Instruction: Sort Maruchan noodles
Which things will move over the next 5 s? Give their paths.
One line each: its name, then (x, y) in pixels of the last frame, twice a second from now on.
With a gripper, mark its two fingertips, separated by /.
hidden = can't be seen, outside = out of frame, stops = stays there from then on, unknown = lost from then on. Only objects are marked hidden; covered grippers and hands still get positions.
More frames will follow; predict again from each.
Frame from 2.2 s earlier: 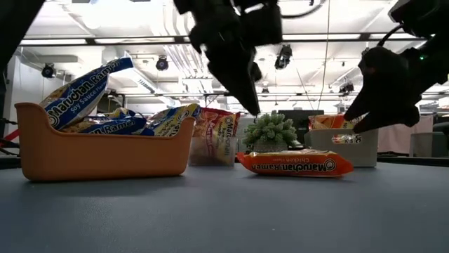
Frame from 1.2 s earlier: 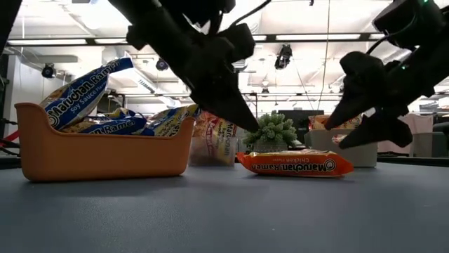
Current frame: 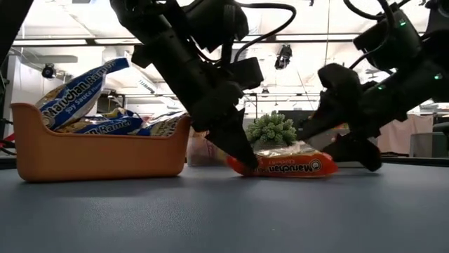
orange chicken ramen packet: (282, 160) (276, 158) (272, 147) (276, 115) (290, 93) (312, 102) (334, 111) (338, 112) (339, 113) (340, 117) (340, 121)
robot's left gripper: (253, 162)/(254, 163) (251, 166)/(252, 166) (253, 166)/(254, 167) (257, 93)/(258, 92) (250, 25)/(250, 22) (250, 22)/(250, 19) (250, 24)/(250, 21) (251, 22)/(251, 19) (252, 19)/(252, 16) outside outside
robot's right gripper: (299, 142)/(311, 162) (286, 143)/(294, 159) (287, 141)/(287, 141) (291, 100)/(291, 101) (312, 75)/(312, 75) (335, 74)/(335, 74) (349, 92)/(349, 91) (347, 93)/(348, 93) (345, 89)/(347, 89) (343, 76)/(351, 77) (364, 90)/(365, 90)

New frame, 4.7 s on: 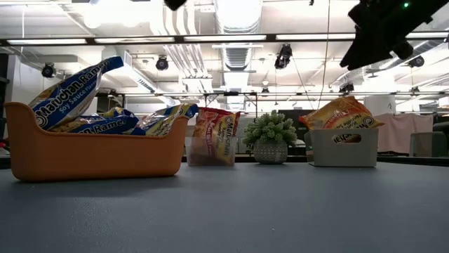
orange chicken ramen packet: (340, 121) (340, 121) (340, 121) (341, 122) (339, 130) (338, 133) stops
robot's left gripper: outside outside outside outside outside outside (163, 6)/(162, 4) (123, 25)/(122, 22) (108, 42)/(107, 40) (108, 61)/(108, 59) (109, 60)/(108, 58)
robot's right gripper: (342, 66)/(348, 69) (369, 107)/(369, 107) (364, 123)/(364, 123) (338, 90)/(338, 90) (353, 118)/(353, 118) (358, 123)/(358, 123) (345, 92)/(345, 92) (344, 67)/(344, 67) (358, 65)/(358, 65) (356, 71)/(356, 71) (355, 72)/(355, 72)

